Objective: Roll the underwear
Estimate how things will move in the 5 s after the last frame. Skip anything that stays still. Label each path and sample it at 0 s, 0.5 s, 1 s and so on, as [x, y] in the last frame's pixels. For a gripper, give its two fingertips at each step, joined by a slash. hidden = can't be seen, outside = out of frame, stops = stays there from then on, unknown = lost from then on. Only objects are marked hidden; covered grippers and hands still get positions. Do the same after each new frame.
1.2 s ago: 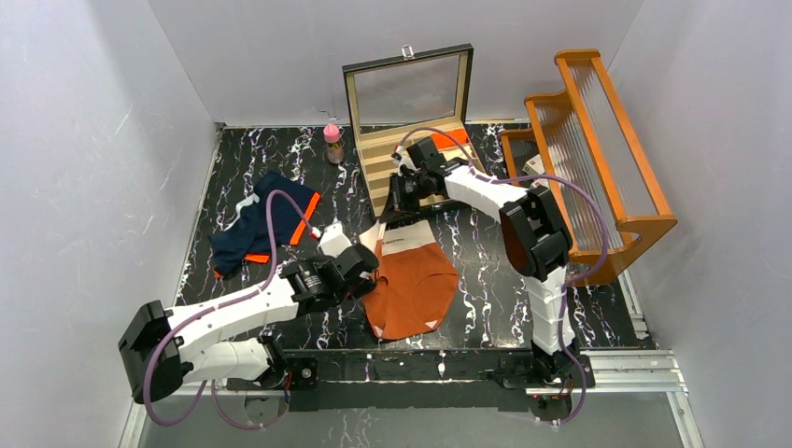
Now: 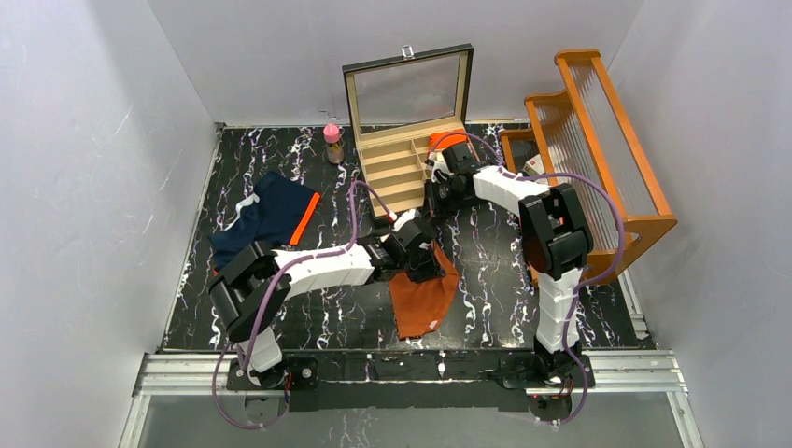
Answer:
orange underwear with cream waistband: [422, 281] [422, 281] [396, 279] [400, 282] [410, 282] [412, 282] [409, 279] stops
robot's left gripper: [443, 274]/[445, 273] [415, 270]/[417, 269] [347, 275]/[349, 274] [370, 277]/[373, 276] [415, 269]/[418, 268] [426, 274]/[434, 272] [388, 266]/[417, 258] [344, 252]/[370, 240] [355, 251]/[375, 242] [362, 249]/[372, 245] [364, 246]/[367, 245]
robot's right gripper: [419, 225]/[419, 225] [400, 223]/[400, 223] [332, 233]/[332, 233] [368, 232]/[368, 232] [399, 224]/[399, 224] [404, 222]/[406, 222] [416, 211]/[428, 210] [437, 270]/[446, 271] [434, 268]/[439, 268] stops

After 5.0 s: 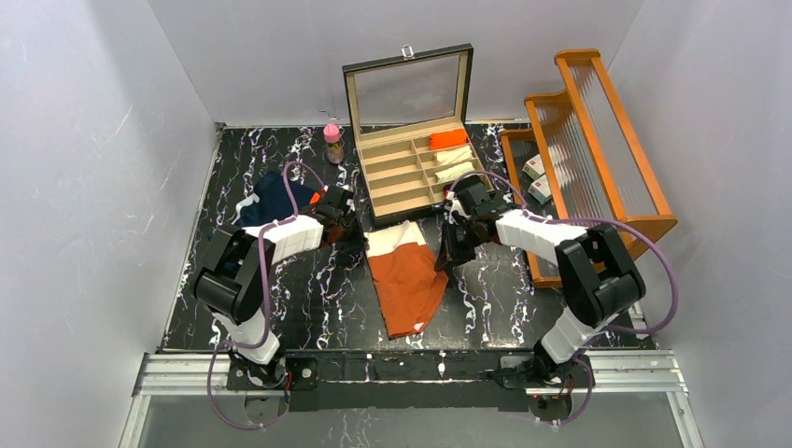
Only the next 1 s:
robot's right gripper: [436, 268]/[436, 268] [446, 276]/[447, 276] [428, 233]/[440, 234]

